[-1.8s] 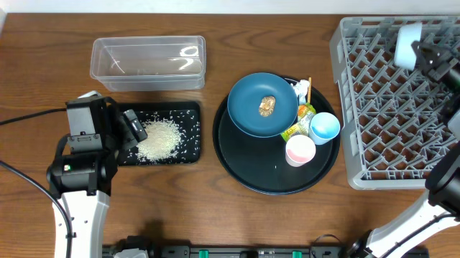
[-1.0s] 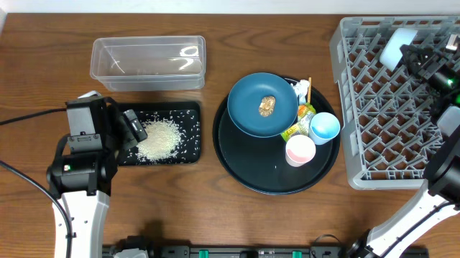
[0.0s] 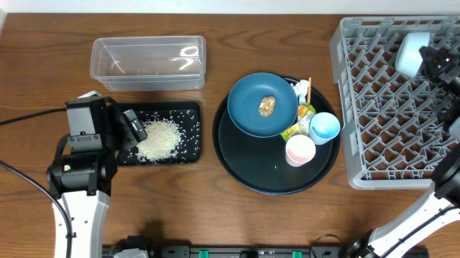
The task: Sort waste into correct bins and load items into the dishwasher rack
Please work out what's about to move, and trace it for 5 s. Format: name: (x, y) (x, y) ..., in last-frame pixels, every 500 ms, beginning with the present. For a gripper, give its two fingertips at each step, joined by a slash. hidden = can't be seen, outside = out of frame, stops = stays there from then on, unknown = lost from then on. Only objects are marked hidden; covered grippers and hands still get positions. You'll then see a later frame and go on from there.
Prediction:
light blue bowl: (413, 54) (413, 53) (397, 54) (397, 56) (405, 58) (406, 74) (408, 80) stops
right gripper: (420, 49)/(420, 54) (420, 48)/(420, 53) (405, 47)/(405, 53) (406, 51)/(407, 56) (416, 55)/(418, 62) (437, 58)/(443, 77) (449, 42)/(455, 62) outside (397, 21)/(401, 42) (391, 17)/(392, 38) (384, 12)/(381, 33)

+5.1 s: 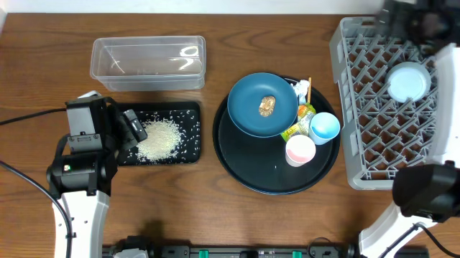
crumpled white tissue: (300, 89) (300, 89) (300, 89) (300, 89) (300, 89) (300, 89) (300, 89) (300, 89) (299, 88) (296, 88) (289, 87)
wooden stick: (309, 93) (309, 93) (309, 93) (309, 93) (309, 93) (309, 93) (309, 93) (309, 93) (308, 93) (305, 91) (299, 89)
left gripper: (142, 136)/(129, 145) (169, 133)/(161, 145) (196, 129)/(193, 145) (221, 128)/(220, 147) (235, 135)/(234, 156) (248, 140)/(246, 164) (252, 132)/(250, 155) (253, 133)/(251, 145) (253, 134)/(251, 141) stops
right gripper: (383, 11)/(379, 32) (391, 16)/(385, 36) (398, 20)/(392, 40) (404, 23)/(397, 43) stops

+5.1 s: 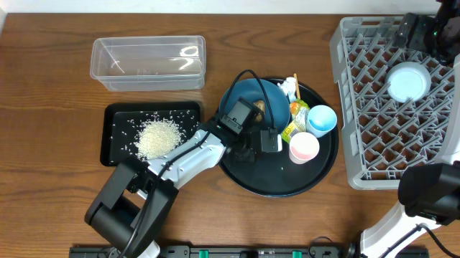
dark blue plate: (254, 110) (252, 112) (247, 109) (245, 100) (222, 92) (194, 105) (194, 106) (186, 118) (175, 122) (168, 124) (161, 125)
brown food scrap: (258, 110) (256, 111) hidden (241, 97) hidden hidden hidden (177, 134) (165, 139) (156, 142) (147, 144)
crumpled white tissue: (287, 87) (283, 85) (278, 85) stops
wooden stick: (298, 89) (294, 87) (289, 86) stops
left gripper: (252, 135)/(251, 141) (252, 135)/(251, 141) (248, 133)/(248, 139) (246, 125)/(248, 130) (226, 113)/(229, 118) (211, 109)/(216, 112) (204, 105)/(211, 105) (191, 111)/(199, 110) (176, 112)/(184, 111) (164, 112)/(171, 110) (151, 112)/(158, 110)

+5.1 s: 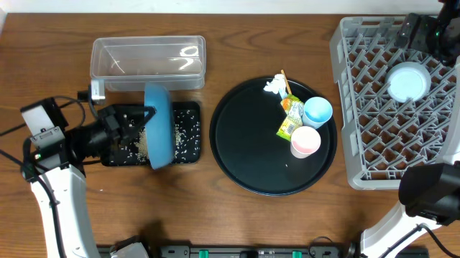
dark blue plate: (160, 125) (155, 125) (169, 121) (200, 130) (217, 131) (221, 127) (229, 128) (229, 129) (239, 137) (243, 137) (245, 136)
left gripper: (149, 112)/(155, 110) (145, 113)/(151, 111) (162, 116)/(169, 115) (212, 135)/(218, 136) (234, 145)/(240, 149) (240, 144)/(244, 148) (245, 145)/(249, 150) (243, 143)/(252, 154) (243, 143)/(257, 158) (203, 140)/(202, 162) (142, 159)/(128, 175)

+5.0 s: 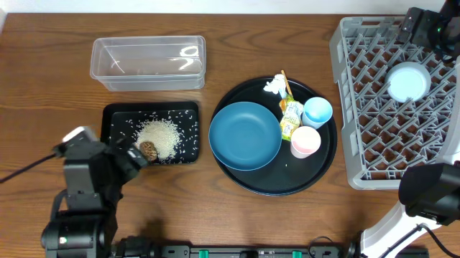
left gripper: (142, 159)/(128, 175) (123, 160)/(110, 180) (121, 156)/(108, 181) (106, 155)/(96, 184) stops
right gripper: (408, 19)/(401, 39) (346, 49)/(349, 68) (236, 97)/(254, 112) (206, 130)/(223, 142) (200, 146)/(216, 153) (203, 145)/(218, 150) (206, 145)/(217, 148) (210, 146)/(217, 148) (211, 146)/(218, 148) (213, 141)/(220, 143) (221, 120)/(232, 127)

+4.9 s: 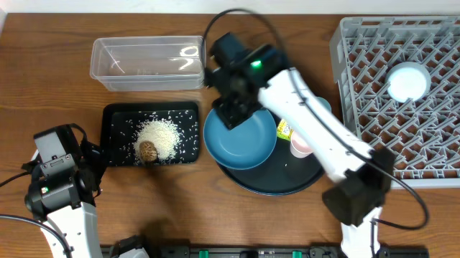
dark blue plate: (239, 135) (244, 132) (244, 132) (244, 132) (245, 132) (248, 133) (252, 134) (252, 123) (284, 89) (366, 62) (424, 68)
right gripper: (221, 118)/(231, 125) (218, 125)/(233, 134) (215, 159)/(228, 151) (220, 167)/(232, 153) (222, 164)/(232, 152) (225, 161)/(233, 153) (229, 159)/(233, 153) (226, 143)/(231, 139) (257, 98)/(262, 96) (333, 52)/(339, 56) outside

